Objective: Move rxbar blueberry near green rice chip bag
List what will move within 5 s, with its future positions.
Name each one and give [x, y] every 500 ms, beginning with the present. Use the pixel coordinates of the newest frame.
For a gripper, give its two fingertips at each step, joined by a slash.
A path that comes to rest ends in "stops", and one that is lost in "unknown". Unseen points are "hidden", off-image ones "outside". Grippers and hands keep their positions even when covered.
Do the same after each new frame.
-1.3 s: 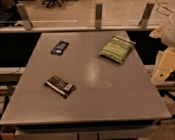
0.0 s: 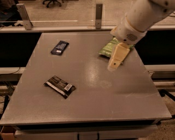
dark blue snack bar: [60, 48] [60, 48] [60, 48] [60, 48] [60, 48] [60, 48] [60, 48] [59, 47] [58, 46] [60, 44] [66, 37]
robot gripper: [111, 69]/[111, 33] [89, 59]/[95, 29] [81, 56]/[89, 28] [73, 56]/[82, 31] [66, 57]/[76, 35] [62, 57]/[72, 37] [59, 57]/[69, 38] [57, 54]/[64, 41] [56, 50]/[59, 45] [59, 48]/[62, 43] [65, 42]/[68, 37]

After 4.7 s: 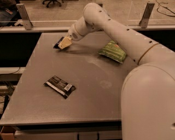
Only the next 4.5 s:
dark blue snack bar: [61, 43] [71, 36] [85, 34] [95, 36] [100, 39] [100, 40] [100, 42] [100, 44] [101, 45] [101, 45]
robot gripper: [60, 48]/[63, 42] [70, 40]/[72, 35] [84, 39]/[86, 33] [95, 40]/[97, 35] [99, 43]/[101, 37] [99, 44]/[101, 39] [100, 45]/[104, 38] [102, 45]/[108, 35] [105, 45]/[112, 33] [122, 37]/[137, 21]

